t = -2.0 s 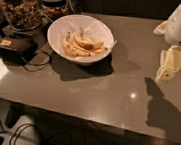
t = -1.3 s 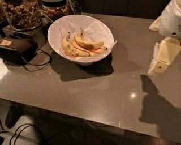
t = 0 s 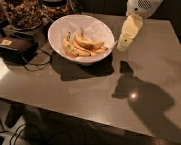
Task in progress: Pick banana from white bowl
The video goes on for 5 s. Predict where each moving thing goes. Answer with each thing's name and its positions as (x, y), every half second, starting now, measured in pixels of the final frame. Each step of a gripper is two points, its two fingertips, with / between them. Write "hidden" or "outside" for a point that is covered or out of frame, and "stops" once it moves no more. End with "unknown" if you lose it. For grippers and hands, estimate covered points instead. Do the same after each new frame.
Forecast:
robot gripper: (121, 50)/(124, 35) (108, 46)/(111, 32) (95, 42)/(99, 30) (87, 39)/(92, 29) (85, 38)/(92, 28) (87, 39)/(94, 29) (87, 41)/(94, 32) (84, 44)/(91, 35) (81, 46)/(88, 36) (81, 46)/(88, 36) (86, 43)/(92, 34)

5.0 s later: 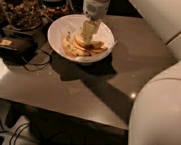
robot gripper: (86, 43)/(92, 34) (95, 39)/(99, 31) (99, 42)/(102, 34) (101, 46)/(103, 37) (101, 49)/(103, 39) (98, 48)/(100, 39) (96, 48)/(98, 38) (92, 46)/(94, 36) (91, 45)/(92, 36) stops

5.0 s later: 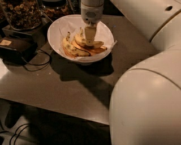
yellow spotted banana: (87, 43) (87, 43) (87, 43) (87, 43) (87, 43) (87, 43) (87, 43) (87, 42) (87, 42) (87, 40) (86, 37)
robot gripper: (89, 45)/(91, 36) (89, 45)/(90, 36) (89, 46)/(90, 36) (88, 46)/(90, 36) (88, 46)/(89, 36) (89, 48)/(90, 39) (90, 50)/(91, 41) (90, 49)/(91, 42) (90, 49)/(91, 42) (90, 48)/(91, 40) (90, 45)/(91, 37)

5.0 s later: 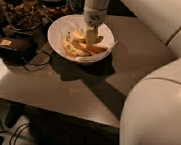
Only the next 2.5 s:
yellow spotted banana: (86, 37) (87, 38) (89, 41) (90, 45) (95, 52) (97, 56)
robot gripper: (90, 45)/(91, 37) (91, 46)/(92, 38) (93, 50)/(95, 41) (95, 55)/(97, 46) (99, 64)/(101, 53) (102, 69)/(103, 58)

